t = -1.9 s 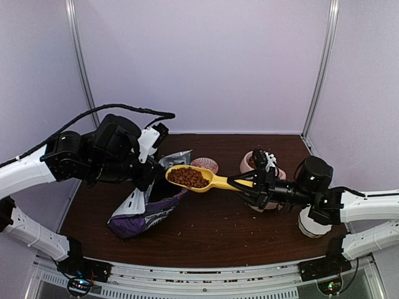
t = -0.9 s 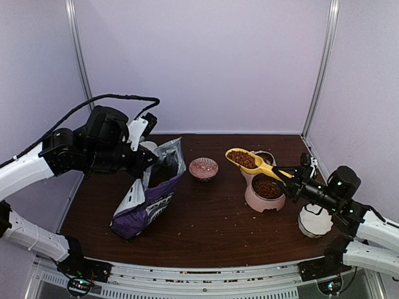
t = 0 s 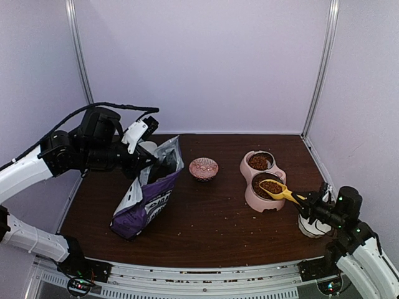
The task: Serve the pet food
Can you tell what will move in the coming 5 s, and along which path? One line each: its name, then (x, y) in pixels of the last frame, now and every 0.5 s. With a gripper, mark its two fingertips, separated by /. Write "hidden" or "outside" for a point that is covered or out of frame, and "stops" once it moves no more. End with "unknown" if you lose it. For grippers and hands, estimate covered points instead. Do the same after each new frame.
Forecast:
yellow plastic scoop: (280, 191) (284, 189) (287, 184) (290, 181) (294, 180) (274, 165) (214, 169) (201, 181) (182, 199) (173, 208) (172, 203)
purple puppy food bag: (149, 191) (149, 191) (149, 191) (149, 191) (148, 190) (148, 190) (150, 198) (152, 202) (153, 208) (150, 211) (148, 207)
robot's left gripper: (154, 159)/(155, 160) (155, 160)/(155, 160) (155, 160)/(156, 160) (154, 160)/(154, 160) (153, 160)/(153, 160) (155, 161)/(155, 161) (165, 173)/(165, 173) (168, 177)/(168, 177) (179, 189)/(179, 189) (182, 193)/(182, 193) (178, 187)/(178, 187)
robot's right gripper: (292, 194)/(292, 199) (296, 189)/(297, 194) (296, 183)/(298, 188) (299, 176)/(303, 180) (304, 174)/(308, 177) (290, 163)/(294, 166) (237, 165)/(239, 167) (221, 175)/(225, 176) (185, 200)/(191, 200) (174, 207)/(178, 208) (175, 200)/(178, 203)

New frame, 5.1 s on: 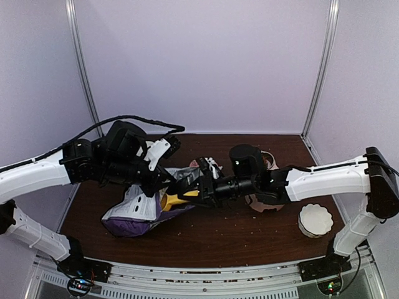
yellow plastic scoop: (171, 200) (182, 193) (192, 185) (201, 177) (238, 157) (274, 143) (280, 153) (282, 156) (283, 156) (284, 157) (284, 152)
purple puppy food bag: (148, 205) (148, 201) (146, 199) (144, 195) stops
robot's left gripper: (175, 181)/(175, 181) (166, 173)/(166, 173) (161, 168)/(161, 168) (156, 163)/(156, 163) stops
robot's right gripper: (179, 197)/(182, 200) (203, 190)/(204, 194) (215, 182)/(216, 187) (225, 179)/(225, 184) (266, 141)/(266, 146) (287, 143)/(288, 147) (291, 155)/(293, 159) (291, 151)/(294, 154) (292, 150)/(295, 153) (291, 154)/(294, 156) (297, 143)/(301, 146)

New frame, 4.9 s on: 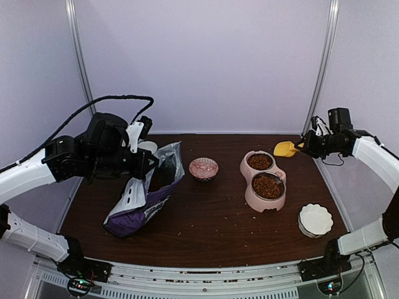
yellow plastic scoop: (288, 148) (267, 169) (236, 196) (233, 205) stops
purple puppy food bag: (146, 192) (146, 192) (146, 192) (146, 192) (146, 192) (155, 199) (166, 209) (176, 217) stops
robot's left gripper: (157, 161)/(157, 162) (158, 162)/(158, 162) (158, 162)/(159, 162) (159, 163)/(159, 163) (159, 162)/(159, 162) (156, 160)/(156, 160) (172, 177)/(172, 177) (176, 182)/(176, 182) (179, 163)/(182, 177) (191, 150)/(201, 171) (196, 159)/(207, 183)
robot's right gripper: (296, 146)/(299, 148) (278, 167)/(281, 169) (246, 196)/(250, 197) (239, 200)/(252, 204) (243, 197)/(263, 200) (265, 170)/(286, 170) (253, 176)/(263, 165) (231, 190)/(242, 174) (222, 193)/(231, 175) (213, 196)/(221, 175) (210, 194)/(214, 177)

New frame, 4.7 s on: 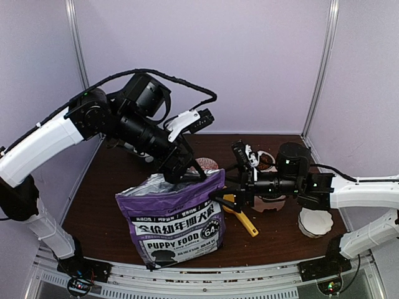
robot's left gripper: (194, 157)/(205, 179) (201, 172)/(210, 196) (202, 185)/(203, 186) (203, 193)/(203, 194) (203, 197)/(203, 197) (202, 197)/(202, 198) (206, 191)/(206, 193) (206, 192)/(206, 192) (206, 190)/(206, 194) (202, 190)/(202, 190) (202, 191)/(202, 191)
robot's right gripper: (210, 196)/(216, 175) (209, 190)/(212, 180) (210, 188)/(213, 179) (225, 185)/(226, 170) (219, 190)/(219, 178) (214, 188)/(214, 188) (215, 189)/(215, 189) (215, 189)/(215, 185) (211, 186)/(211, 185) (215, 186)/(215, 186) (207, 190)/(208, 186)

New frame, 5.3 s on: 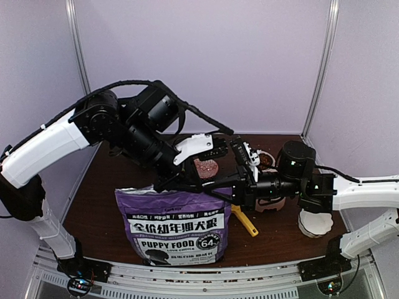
purple puppy food bag: (175, 223) (177, 224) (178, 224) (182, 223) (182, 223) (185, 222) (188, 221) (192, 220) (196, 219) (198, 218) (200, 218)
robot's left gripper: (201, 190)/(201, 192) (197, 185)/(198, 194) (197, 195)/(198, 197) (194, 193)/(195, 202) (188, 202)/(188, 202) (184, 200)/(184, 201) (179, 198)/(179, 199) (177, 198)/(177, 198) (173, 196)/(173, 196) (169, 192)/(169, 193) (166, 190)/(166, 191)
robot's right gripper: (205, 189)/(205, 189) (208, 188)/(208, 188) (209, 188)/(209, 188) (214, 188)/(214, 187) (214, 187)/(214, 187) (218, 186)/(218, 186) (221, 185)/(221, 185) (226, 184)/(226, 184) (228, 183)/(228, 183) (231, 183)/(231, 183) (233, 183)/(233, 182)

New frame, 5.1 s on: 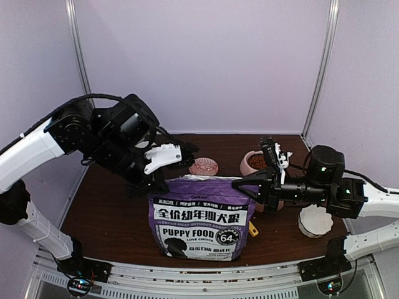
purple puppy food bag: (200, 217) (203, 217) (206, 218) (212, 219) stops
robot's left gripper: (166, 190)/(166, 191) (163, 187)/(163, 190) (161, 189)/(161, 190) (174, 191)/(175, 194) (167, 145)/(174, 171) (150, 139)/(156, 157) (173, 169)/(172, 190) (180, 192)/(180, 192) stops
robot's right gripper: (233, 183)/(234, 182) (235, 182)/(235, 182) (237, 183)/(237, 182) (236, 175)/(244, 156) (240, 167)/(256, 150) (209, 181)/(222, 159) (200, 197)/(206, 181) (204, 191)/(204, 191) (198, 193)/(200, 188) (199, 189)/(200, 188) (217, 189)/(217, 188)

